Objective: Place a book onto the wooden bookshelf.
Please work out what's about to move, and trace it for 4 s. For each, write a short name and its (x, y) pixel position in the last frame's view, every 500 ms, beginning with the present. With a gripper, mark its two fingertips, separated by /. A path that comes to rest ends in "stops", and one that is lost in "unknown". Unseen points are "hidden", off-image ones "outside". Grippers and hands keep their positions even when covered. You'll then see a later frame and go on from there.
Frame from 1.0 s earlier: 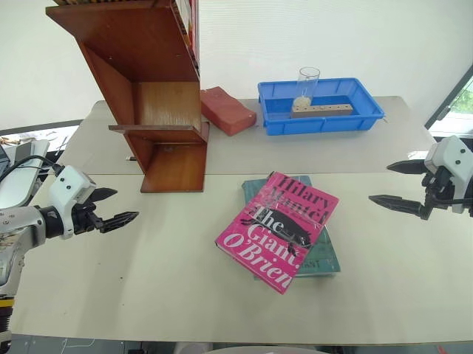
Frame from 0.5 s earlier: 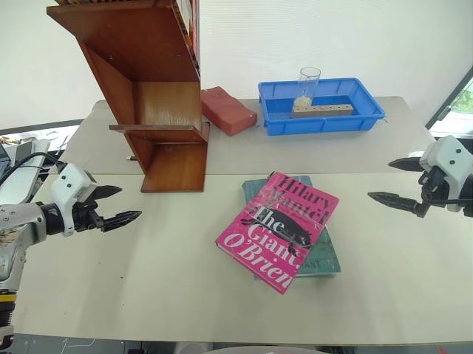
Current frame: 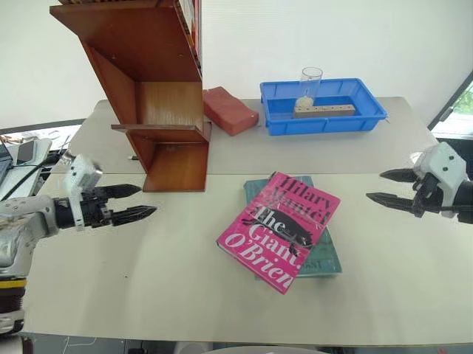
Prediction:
pink hardcover book: (277, 229) (277, 229) (274, 229) (264, 230) (249, 181) (265, 68) (169, 116) (164, 115) (160, 114)
left gripper: (141, 189)/(157, 208) (216, 206)/(222, 207) (245, 214)/(251, 211) (245, 214)/(249, 211) (231, 177)/(236, 173) (242, 63)/(248, 83) (188, 110)/(192, 119) (178, 108)/(188, 131) (163, 142)/(175, 180)
right gripper: (379, 175)/(366, 195) (350, 221)/(347, 221) (319, 216)/(316, 214) (304, 207)/(302, 205) (333, 185)/(330, 184) (349, 130)/(346, 131) (314, 122)/(311, 123) (316, 118)/(313, 121) (327, 136)/(324, 139)

